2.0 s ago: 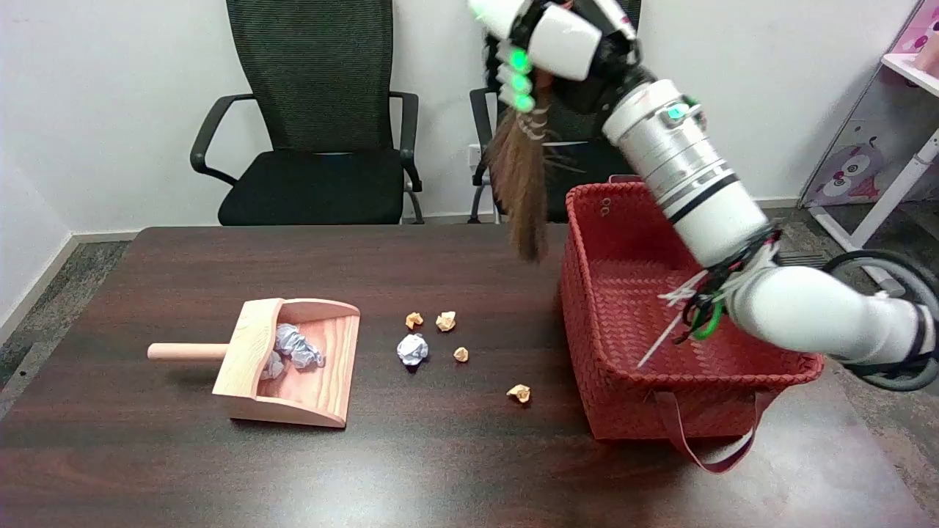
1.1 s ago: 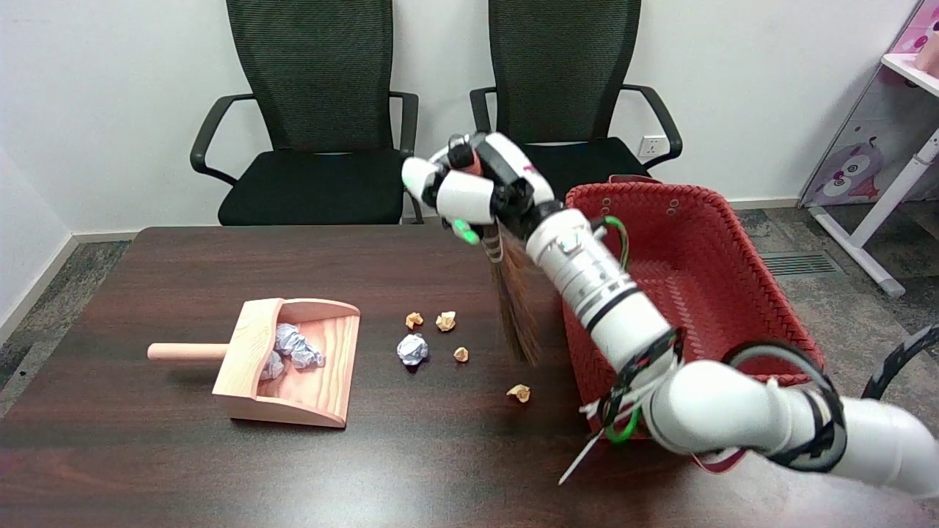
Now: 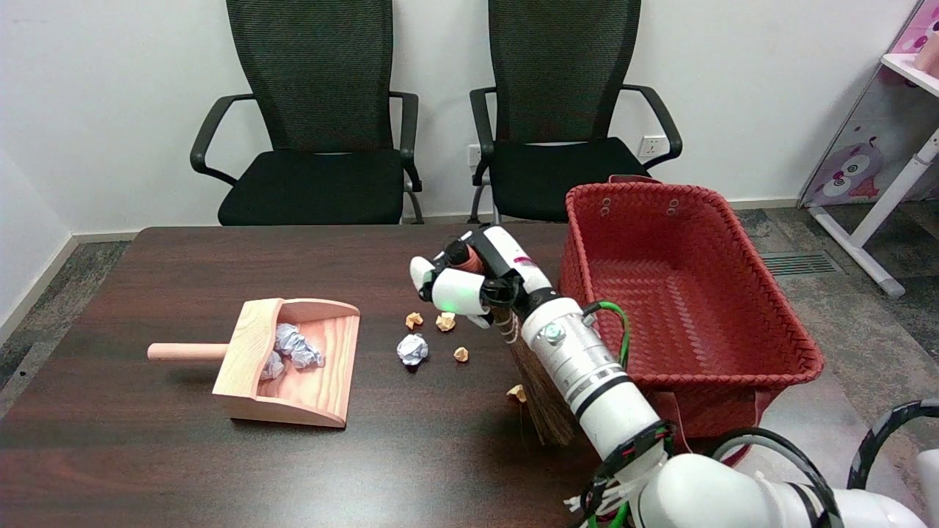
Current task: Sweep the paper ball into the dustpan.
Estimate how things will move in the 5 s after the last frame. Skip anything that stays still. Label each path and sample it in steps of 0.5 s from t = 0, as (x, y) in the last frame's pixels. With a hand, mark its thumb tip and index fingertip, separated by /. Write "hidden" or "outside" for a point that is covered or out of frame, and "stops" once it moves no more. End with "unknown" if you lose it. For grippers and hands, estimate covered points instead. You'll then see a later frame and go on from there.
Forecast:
brown straw hand broom: (524, 361) (494, 342) (461, 343) (415, 320) (430, 252) (484, 234) (491, 237) (487, 246) (483, 255) (459, 280) (447, 310)
small orange paper ball: (446, 320) (446, 320) (445, 320) hidden hidden (418, 318) stops
small orange paper ball: (461, 353) (461, 353) hidden hidden (409, 365) stops
small orange paper ball: (518, 393) hidden hidden (424, 397) stops
white five-fingered robot hand: (415, 267)/(458, 295) (389, 257)/(437, 289) (367, 251)/(409, 287) (357, 199)/(393, 258) (402, 125)/(431, 180) (473, 100)/(496, 161) (454, 125)/(486, 175) (414, 161)/(457, 197) (373, 198)/(428, 219) (338, 244)/(394, 256) (322, 263)/(379, 273)

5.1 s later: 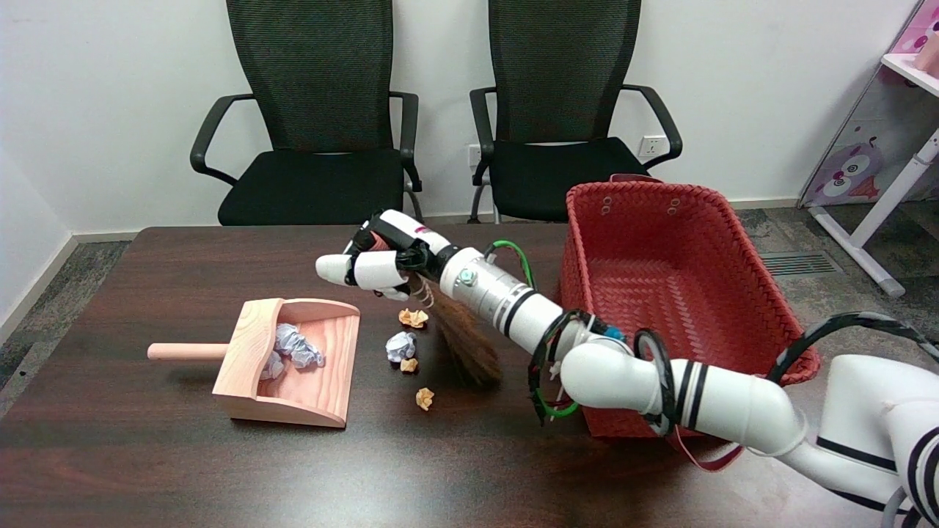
brown straw hand broom: (445, 317) (407, 332) (392, 313) (396, 274) (409, 237) (454, 216) (479, 204) (474, 200) (441, 217) (418, 251) (395, 285)
white crumpled paper ball: (401, 348) (384, 352) (360, 362) (339, 374) (323, 383) stops
small orange paper ball: (406, 317) (387, 326) (364, 335) (347, 339) (333, 342) stops
small orange paper ball: (418, 318) hidden hidden hidden hidden (381, 317) stops
small orange paper ball: (409, 365) (393, 369) (376, 377) (364, 388) (355, 396) stops
small orange paper ball: (424, 397) (401, 405) (384, 411) stops
red woven basket: (681, 309) (681, 309) (681, 309) (682, 308) (684, 304) (690, 295) stops
white five-fingered robot hand: (320, 265)/(377, 276) (306, 237)/(360, 266) (334, 187)/(377, 228) (387, 129)/(420, 178) (442, 79)/(465, 135) (489, 67)/(509, 124) (461, 81)/(489, 138) (395, 106)/(440, 152) (327, 141)/(385, 169) (296, 186)/(353, 209) (266, 231)/(321, 249)

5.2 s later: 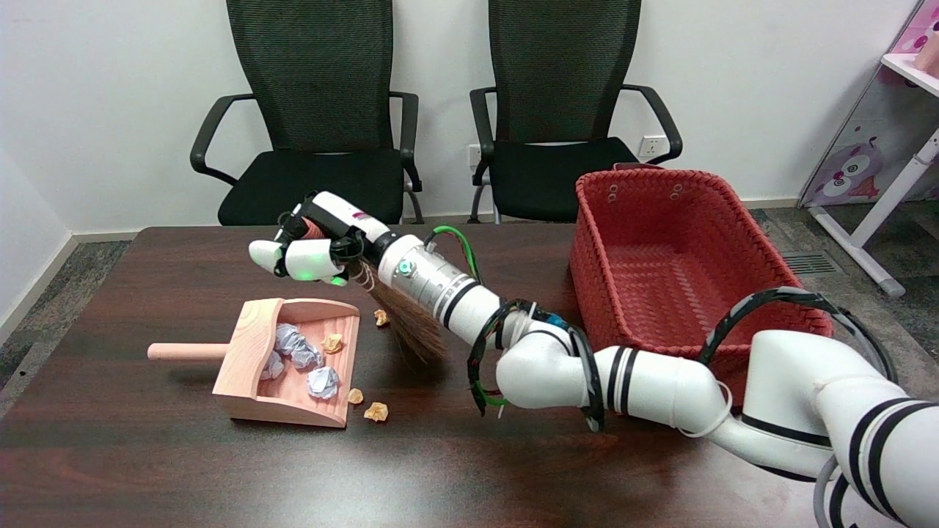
brown straw hand broom: (386, 299) (390, 303) (391, 309) (386, 320) (357, 314) (324, 303) (371, 281) (440, 256) (454, 277) (455, 309) (457, 325)
small orange paper ball: (381, 317) (381, 317) (381, 317) hidden hidden hidden hidden (342, 346) stops
white five-fingered robot hand: (254, 249)/(308, 265) (259, 259)/(314, 271) (262, 265)/(316, 277) (260, 264)/(314, 283) (264, 218)/(318, 254) (270, 161)/(322, 216) (355, 129)/(394, 194) (460, 103)/(483, 175) (447, 134)/(471, 203) (405, 179)/(435, 242) (364, 221)/(394, 276)

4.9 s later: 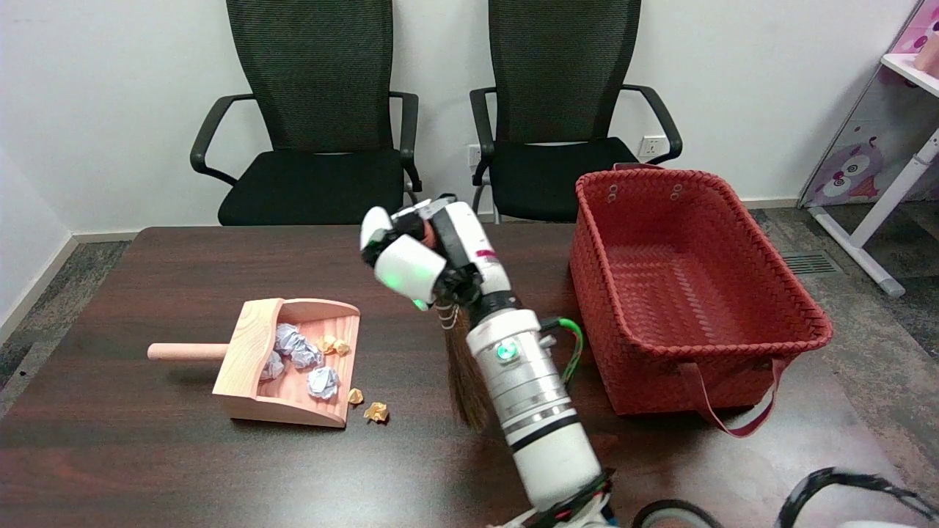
brown straw hand broom: (456, 334) (443, 321) (418, 331) (399, 349) (394, 356) (387, 364) (362, 369) (326, 374) (290, 353) (293, 318) (360, 284)
white crumpled paper ball: (323, 383) (323, 383) (323, 383) (323, 383) (323, 383) (323, 383) (322, 383) (321, 383) (285, 381) stops
small orange paper ball: (355, 396) (355, 396) (355, 396) hidden hidden hidden hidden hidden hidden (333, 389) (333, 389)
small orange paper ball: (377, 412) (377, 412) (377, 412) hidden hidden hidden hidden hidden hidden (329, 395) (329, 395)
white five-fingered robot hand: (371, 216)/(406, 273) (327, 236)/(350, 289) (279, 254)/(298, 305) (246, 280)/(274, 329) (247, 287)/(275, 329) (256, 291)/(279, 331) (257, 282)/(280, 329) (251, 265)/(279, 323) (261, 211)/(276, 274) (317, 160)/(327, 218) (397, 131)/(408, 188)

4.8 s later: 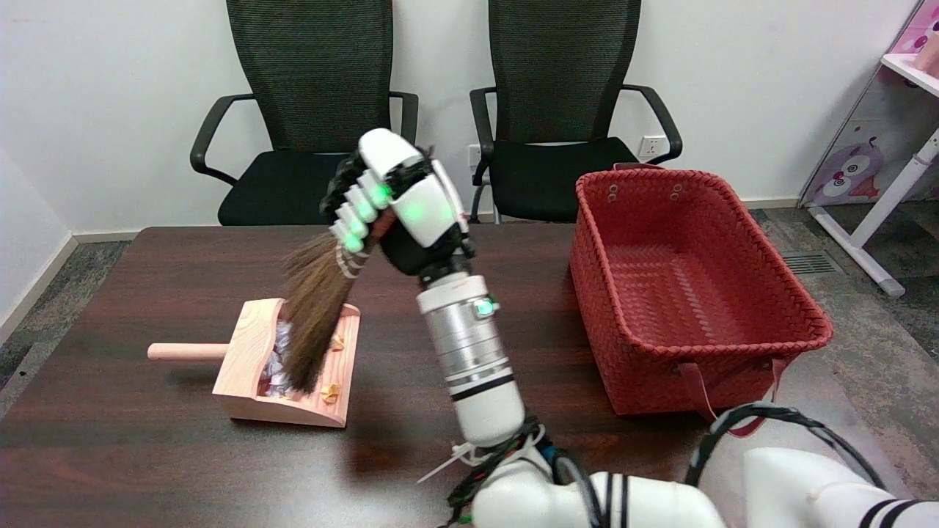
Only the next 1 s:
brown straw hand broom: (329, 295) (408, 268) (472, 267)
white five-fingered robot hand: (371, 138)/(381, 197) (436, 122)/(448, 176) (487, 114)/(505, 166)

